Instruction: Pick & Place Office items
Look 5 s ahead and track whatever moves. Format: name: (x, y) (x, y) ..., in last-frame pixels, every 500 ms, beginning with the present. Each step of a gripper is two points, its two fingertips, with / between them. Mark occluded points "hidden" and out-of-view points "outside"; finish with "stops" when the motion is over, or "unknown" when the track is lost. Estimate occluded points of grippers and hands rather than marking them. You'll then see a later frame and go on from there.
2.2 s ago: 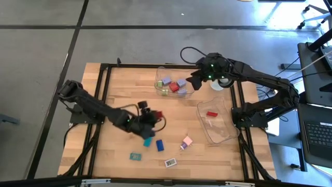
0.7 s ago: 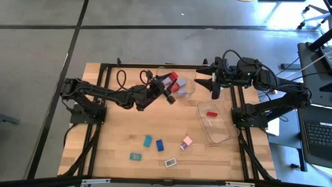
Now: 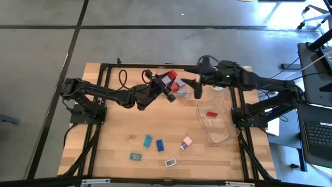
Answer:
red brick: (172, 75) (172, 75) (173, 76) (172, 76) (172, 77) (195, 76) (214, 98) (213, 115) (210, 117) (209, 117) (205, 119)
robot's left gripper: (171, 72)/(175, 77) (171, 72)/(175, 77) (172, 73)/(176, 78) (170, 73)/(175, 78) (170, 73)/(176, 80) (165, 73)/(174, 80) (164, 73)/(173, 80) (164, 73)/(173, 80) (164, 73)/(173, 80) (172, 92)/(178, 100) (158, 120)/(163, 126)
robot's right gripper: (181, 79)/(184, 70) (175, 80)/(178, 70) (170, 80)/(174, 72) (171, 77)/(172, 75) (172, 78)/(173, 77) (194, 78)/(195, 76) (214, 102)/(215, 100) (215, 121)/(216, 120) (212, 123)/(213, 121) (209, 121)/(211, 119) (209, 125)/(212, 120)

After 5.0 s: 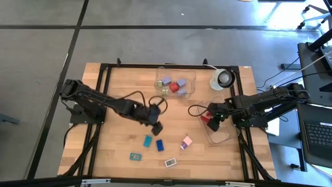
teal brick: (135, 156) hidden hidden hidden hidden hidden (156, 146) (162, 138) (172, 122) (179, 108) (181, 100)
robot's left gripper: (158, 120)/(163, 126) (143, 154)/(141, 165) (138, 155)/(137, 165) (142, 151)/(141, 161) (138, 149)/(137, 159) (138, 150)/(138, 156) (150, 150)/(150, 155) (161, 140)/(161, 145) (168, 119)/(170, 124) (178, 105)/(181, 109) (179, 99)/(183, 103)
robot's right gripper: (209, 125)/(212, 120) (209, 125)/(212, 119) (209, 126)/(212, 120) (208, 126)/(211, 120) (208, 126)/(211, 120) (207, 124)/(210, 118) (204, 125)/(208, 121) (194, 122)/(197, 119) (187, 116)/(188, 113) (186, 113)/(186, 109) (185, 105)/(185, 98)

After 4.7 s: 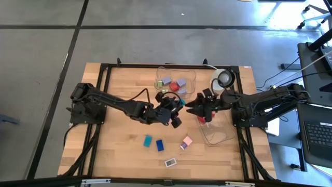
teal brick: (181, 103) (181, 98) (182, 95) (184, 96) (188, 100) (203, 114) hidden hidden hidden hidden hidden
robot's left gripper: (179, 102)/(182, 106) (179, 99)/(182, 103) (181, 94)/(184, 99) (181, 94)/(184, 100) (182, 96)/(185, 104) (178, 103)/(183, 112) (158, 126)/(162, 134) (148, 132)/(154, 138) (144, 136)/(152, 140) (142, 140)/(149, 144) (145, 141)/(152, 144)
robot's right gripper: (186, 110)/(185, 105) (185, 99)/(187, 92) (180, 99)/(184, 93) (180, 99)/(182, 96) (183, 101)/(184, 100) (207, 120)/(207, 118) (216, 123)/(216, 121) (216, 124)/(217, 122) (212, 125)/(214, 122) (211, 127)/(214, 120) (210, 127)/(213, 120)

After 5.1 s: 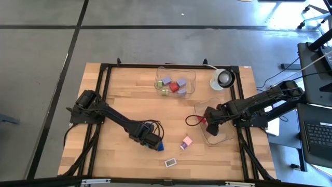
teal brick: (148, 141) hidden hidden hidden (160, 128) (170, 119) (175, 111) (180, 104) (181, 105) (197, 113) (214, 122)
robot's left gripper: (145, 142)/(152, 145) (149, 145)/(156, 149) (149, 143)/(157, 146) (147, 140)/(151, 142) (157, 130)/(161, 134) (173, 115)/(176, 120) (176, 106)/(180, 111) (177, 106)/(181, 110) (177, 105)/(181, 110) (177, 114)/(182, 121) (170, 122)/(176, 128)
robot's right gripper: (209, 127)/(213, 120) (208, 127)/(212, 120) (208, 127)/(212, 120) (208, 127)/(211, 120) (205, 127)/(208, 120) (189, 116)/(193, 110) (181, 112)/(185, 106) (177, 104)/(181, 99) (179, 104)/(180, 103) (196, 113)/(197, 111) (217, 121)/(218, 119)

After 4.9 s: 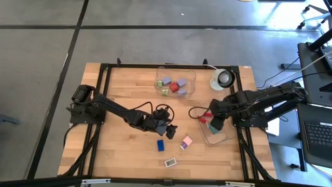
blue brick: (161, 145) (161, 145) (161, 145) hidden hidden hidden hidden hidden hidden hidden (167, 125)
robot's left gripper: (171, 121)/(177, 127) (168, 128)/(174, 135) (164, 134)/(169, 142) (161, 140)/(168, 144) (161, 139)/(168, 140) (150, 131)/(159, 135) (152, 133)/(160, 138) (147, 141)/(156, 140) (148, 139)/(157, 137) (149, 135)/(156, 134) (160, 129)/(165, 130)
robot's right gripper: (215, 119)/(216, 117) (220, 122)/(222, 120) (217, 123)/(219, 121) (213, 126)/(215, 119) (212, 125)/(212, 118) (215, 123)/(215, 115) (200, 114)/(201, 107) stops

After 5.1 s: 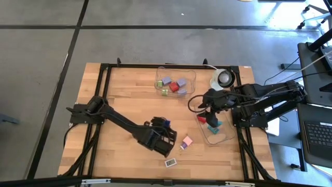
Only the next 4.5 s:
blue brick: (167, 125) (179, 119) (186, 115) (194, 113) (204, 113) (213, 114) (214, 122) (213, 125) stops
robot's left gripper: (164, 125)/(169, 127) (179, 116)/(183, 121) (185, 111)/(188, 117) (186, 111)/(189, 117) (187, 111)/(191, 117) (187, 130)/(191, 139) (178, 158)/(181, 167) (169, 164)/(171, 174) (167, 159)/(169, 168) (168, 157)/(170, 164)
robot's right gripper: (198, 116)/(199, 108) (190, 115)/(192, 109) (186, 117)/(189, 110) (186, 115)/(188, 112) (189, 113)/(190, 111) (216, 114)/(217, 112) (214, 123)/(215, 121) (212, 123)/(213, 119) (211, 126)/(213, 119) (211, 126)/(213, 119)

